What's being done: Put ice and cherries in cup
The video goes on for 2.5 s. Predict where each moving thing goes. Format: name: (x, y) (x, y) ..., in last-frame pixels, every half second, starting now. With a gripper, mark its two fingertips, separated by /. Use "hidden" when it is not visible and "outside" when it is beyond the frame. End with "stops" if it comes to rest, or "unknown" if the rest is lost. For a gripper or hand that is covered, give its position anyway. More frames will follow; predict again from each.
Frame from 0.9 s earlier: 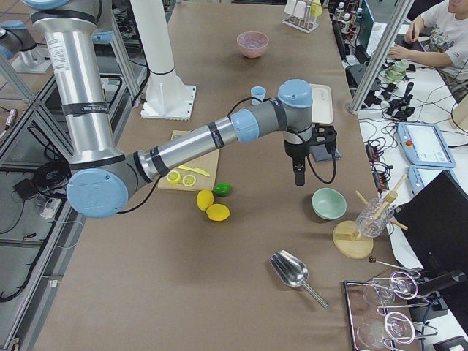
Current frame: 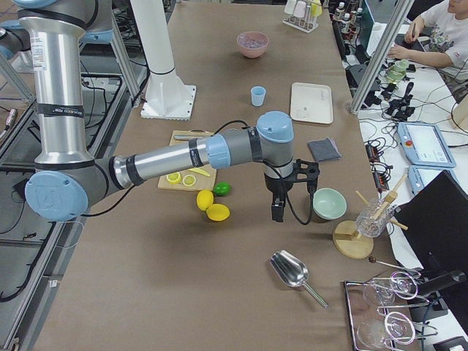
robot's left gripper: outside outside/(292, 1) outside/(289, 3) outside/(286, 3) stops
robot's right gripper: (284, 197)/(280, 221) (285, 200)/(281, 223) (281, 206)/(277, 232) (280, 202)/(277, 227) (279, 199)/(277, 223) (280, 197)/(278, 221)

